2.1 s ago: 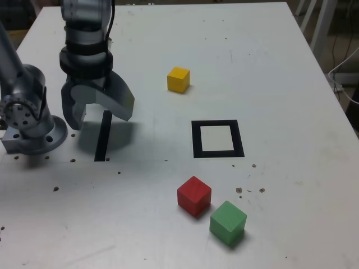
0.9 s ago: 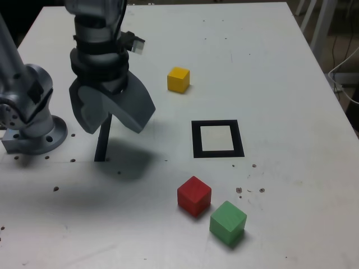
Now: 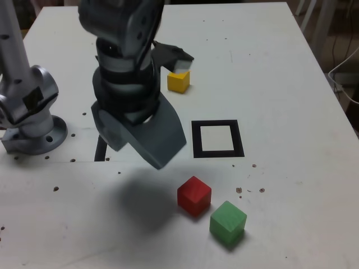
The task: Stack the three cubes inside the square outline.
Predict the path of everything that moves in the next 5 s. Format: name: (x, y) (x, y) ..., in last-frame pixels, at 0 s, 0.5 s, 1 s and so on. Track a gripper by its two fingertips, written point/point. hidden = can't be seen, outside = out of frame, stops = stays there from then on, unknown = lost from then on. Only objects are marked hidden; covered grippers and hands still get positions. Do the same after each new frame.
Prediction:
red cube: (194, 196) (194, 196) (194, 196) hidden hidden hidden hidden hidden (197, 138) (206, 127) (213, 124)
gripper: (172, 175)/(129, 143) (180, 200)/(139, 161) (189, 214)/(148, 174) (195, 228)/(155, 187) (203, 223)/(162, 185) (197, 224)/(164, 193) (182, 207)/(170, 195) (180, 199)/(168, 188) (197, 161)/(183, 152) (215, 141)/(199, 137) (219, 143)/(204, 140)

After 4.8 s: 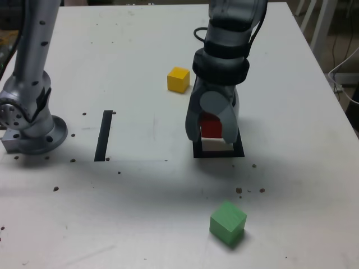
red cube: (212, 123) (215, 126) (214, 132) stops
yellow cube: (178, 80) (178, 80) (178, 80) (178, 80) (178, 80) (178, 80) (178, 80) (178, 80) (177, 81) (183, 78) (191, 74)
gripper: (218, 142)/(202, 138) (221, 144)/(206, 141) (247, 153)/(201, 143) (251, 143)/(203, 136) (224, 102)/(179, 101) (197, 85)/(155, 85) (199, 81)/(159, 74) (185, 90)/(164, 82) (179, 91)/(168, 88) (183, 90)/(172, 86) (195, 86)/(182, 83)

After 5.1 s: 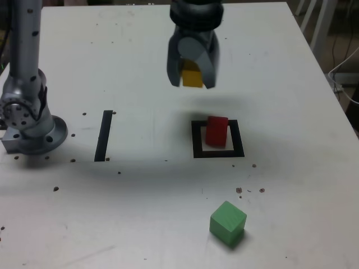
yellow cube: (193, 73) (210, 97) (218, 110) (219, 113) (218, 115) (218, 115) (218, 115) (218, 115) hidden hidden (218, 115)
gripper: (199, 86)/(185, 83) (214, 113)/(199, 110) (224, 127)/(210, 123) (223, 127)/(208, 123) (253, 134)/(206, 123) (252, 120)/(202, 110) (249, 113)/(196, 102) (257, 163)/(200, 137) (251, 212)/(197, 175) (258, 248)/(208, 209) (227, 235)/(212, 224)

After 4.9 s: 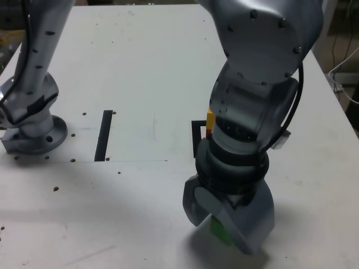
green cube: (228, 222) (227, 222) (224, 208) (219, 150) (218, 125) (217, 100) (218, 87) (220, 93) (221, 95) stops
gripper: (229, 237)/(210, 222) (227, 236)/(213, 225) (225, 234)/(211, 223) (225, 154)/(210, 146) (219, 97)/(203, 93) (216, 92)/(201, 89) (226, 99)/(211, 96) (227, 103)/(212, 101) (239, 109)/(212, 104) (259, 110)/(206, 100) (218, 77)/(163, 71)

